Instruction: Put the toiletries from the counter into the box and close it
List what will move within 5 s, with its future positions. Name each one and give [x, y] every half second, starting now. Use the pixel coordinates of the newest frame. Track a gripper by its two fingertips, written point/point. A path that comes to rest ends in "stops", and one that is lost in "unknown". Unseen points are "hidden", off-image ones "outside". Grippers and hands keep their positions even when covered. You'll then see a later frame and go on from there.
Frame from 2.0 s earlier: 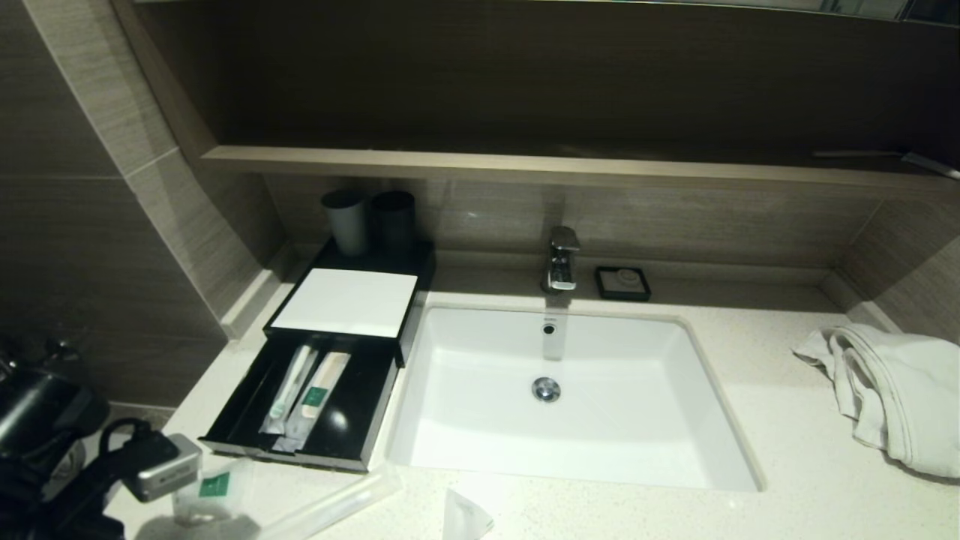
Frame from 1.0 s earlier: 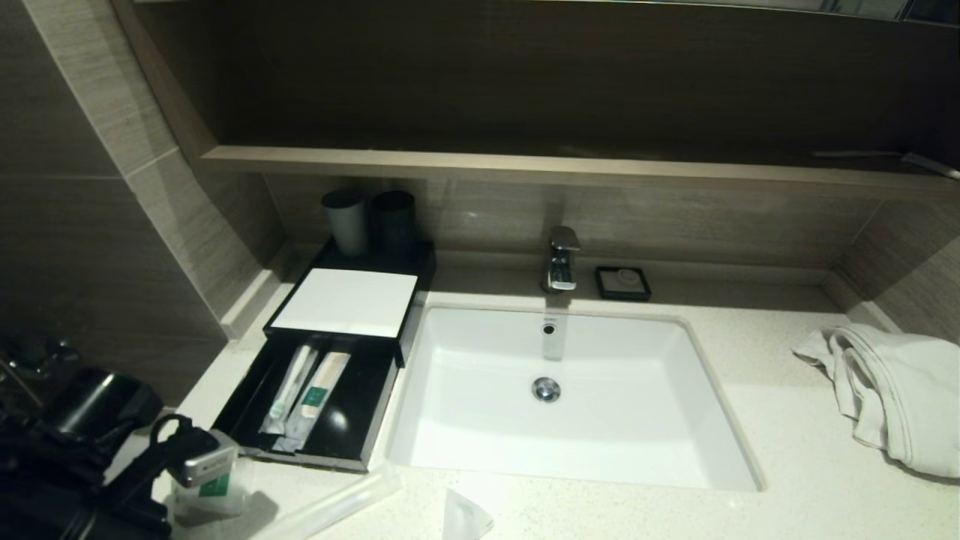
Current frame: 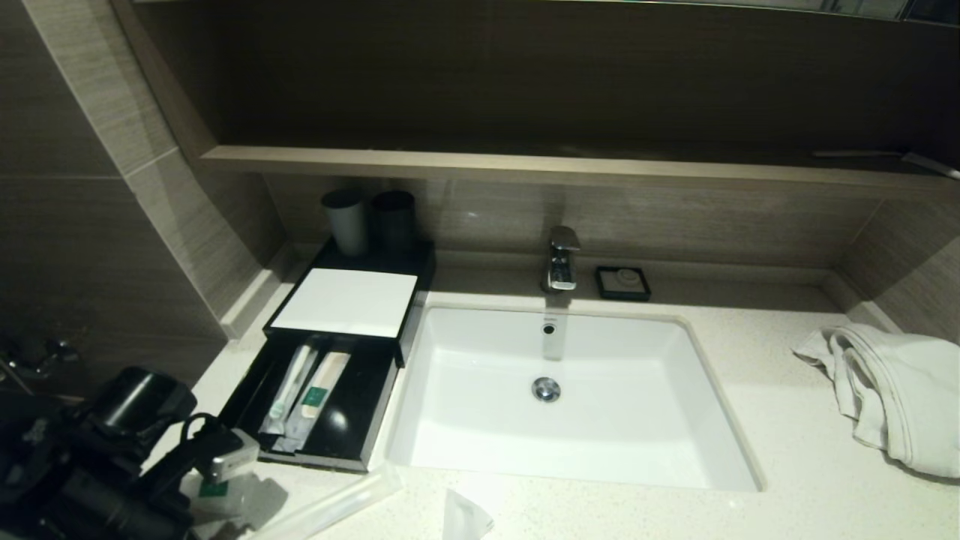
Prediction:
long white toiletry packet: [324, 510] [324, 510] [324, 510] [324, 510] [324, 510] [324, 510] [324, 510] [321, 510] [322, 509] [328, 499] [319, 443]
robot's left gripper: outside outside [193, 538]/outside [194, 536]/outside [196, 535]/outside [197, 536]/outside outside outside outside outside [245, 485]/[246, 486]

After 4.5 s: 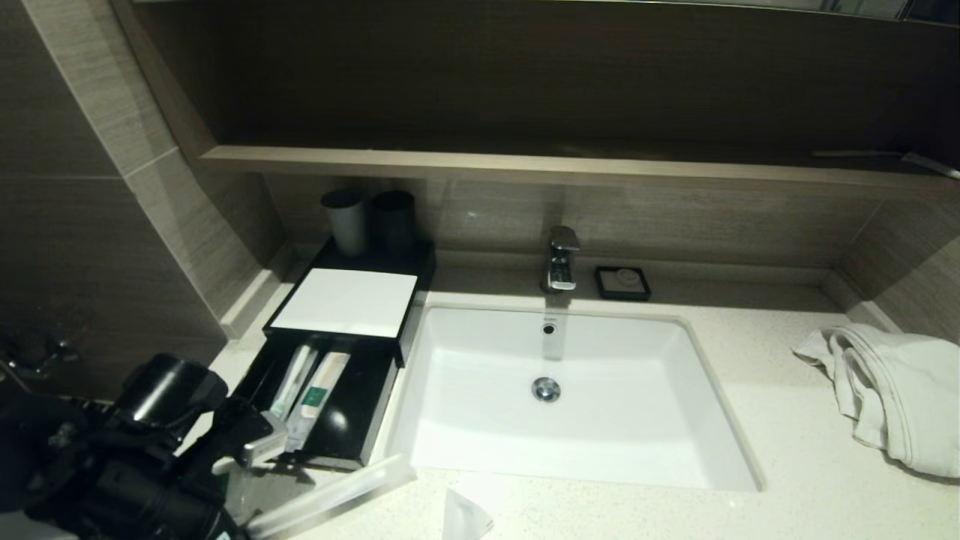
long white toiletry packet: [329, 498] [319, 439] [307, 392] [280, 418] [288, 422] [304, 411] [309, 398] stops
robot's left gripper: [236, 538]/outside [246, 480]/[248, 481] [262, 449]/[264, 449] [230, 496]/[232, 496] [235, 504]/[238, 504] [268, 471]/[270, 471] [288, 447]/[290, 447] [300, 426]/[302, 426] [296, 420]/[298, 420] [293, 416]/[301, 416] [273, 411]/[323, 409]

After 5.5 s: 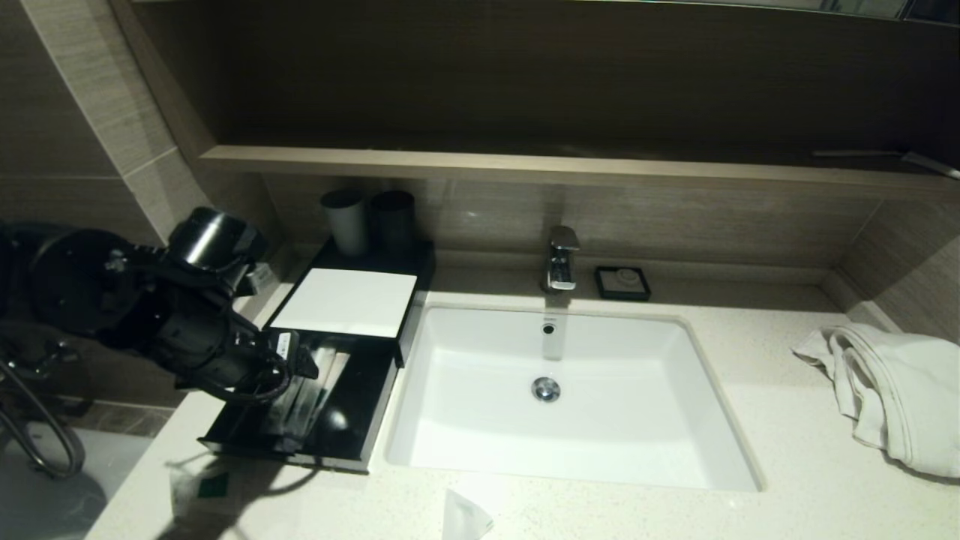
small packet with green label: [210, 490] [210, 490] [210, 490] [210, 490] [210, 490] [210, 490] [210, 490] [209, 488] [206, 483] [201, 475] [200, 474]
robot's left gripper: [240, 382]/[312, 377] [214, 387]/[237, 385] [190, 468]/[193, 468] [171, 523]/[174, 523] [158, 537]/[161, 537] outside/[188, 536] [135, 527]/[211, 518] [138, 515]/[225, 504] [148, 517]/[221, 508] [182, 514]/[184, 514] [167, 510]/[170, 509]

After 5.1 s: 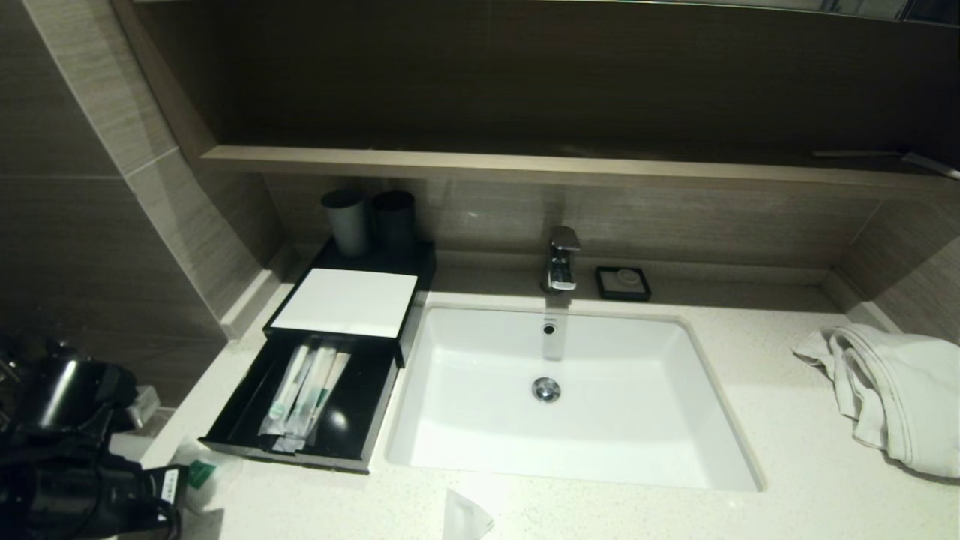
robot's left gripper: [165, 509]/[168, 509] [157, 510]/[159, 510] [146, 518]/[151, 518] outside [89, 529]/[181, 520] [86, 510]/[184, 503] [103, 509]/[196, 500] [117, 496]/[206, 486] [126, 497]/[212, 488] [131, 494]/[215, 486] [136, 486]/[219, 478]

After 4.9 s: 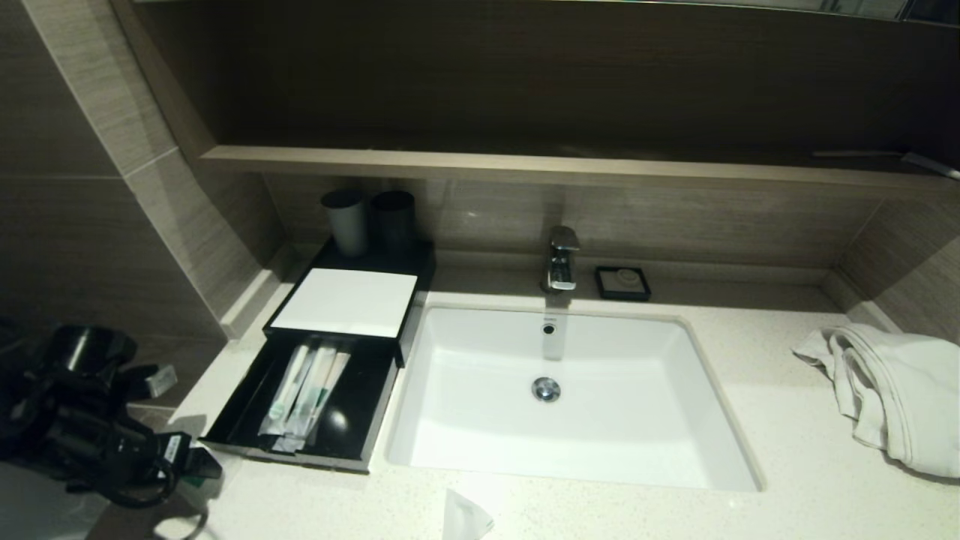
small packet with green label: [189, 471] [189, 469] [189, 469] [179, 472] [153, 455] [188, 394] [276, 362] [321, 370] [331, 383] [339, 386] [347, 385]
robot's left gripper: [134, 487]/[217, 479] [153, 484]/[213, 478] [182, 482]/[187, 482] [174, 483]/[177, 482] [146, 463]/[150, 463] [185, 400]/[188, 400] [276, 367]/[279, 367] [313, 374]/[316, 374] [325, 389]/[327, 389] [331, 388]/[334, 388] [341, 389]/[344, 389]

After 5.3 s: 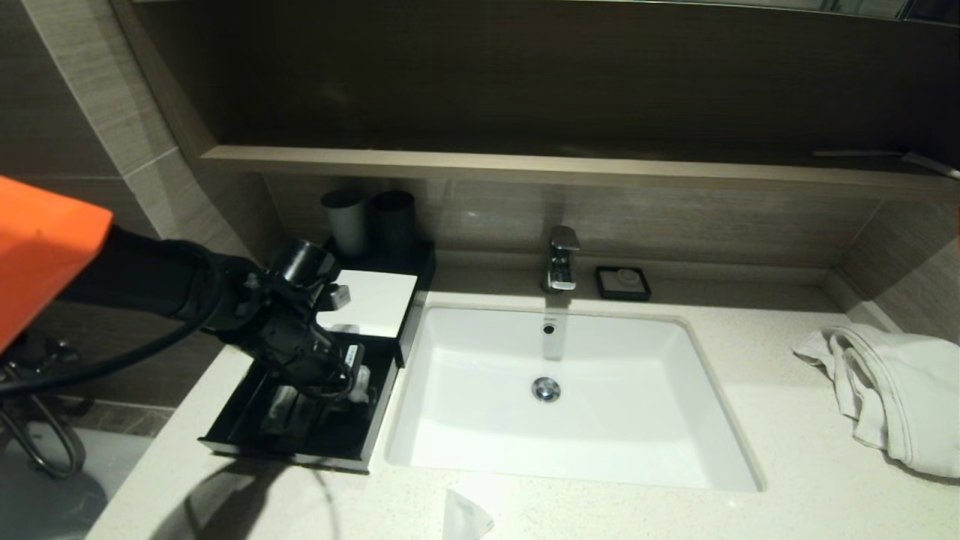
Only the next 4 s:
small packet with green label: [353, 382] [358, 375] [363, 367] [367, 363] stops
robot's left gripper: [346, 386]/[349, 386] [351, 375]/[353, 375] [357, 368]/[359, 369] [362, 365]/[364, 365] [354, 363]/[369, 364] [337, 363]/[381, 366] [313, 359]/[371, 363] [290, 349]/[357, 353] [274, 354]/[350, 363]

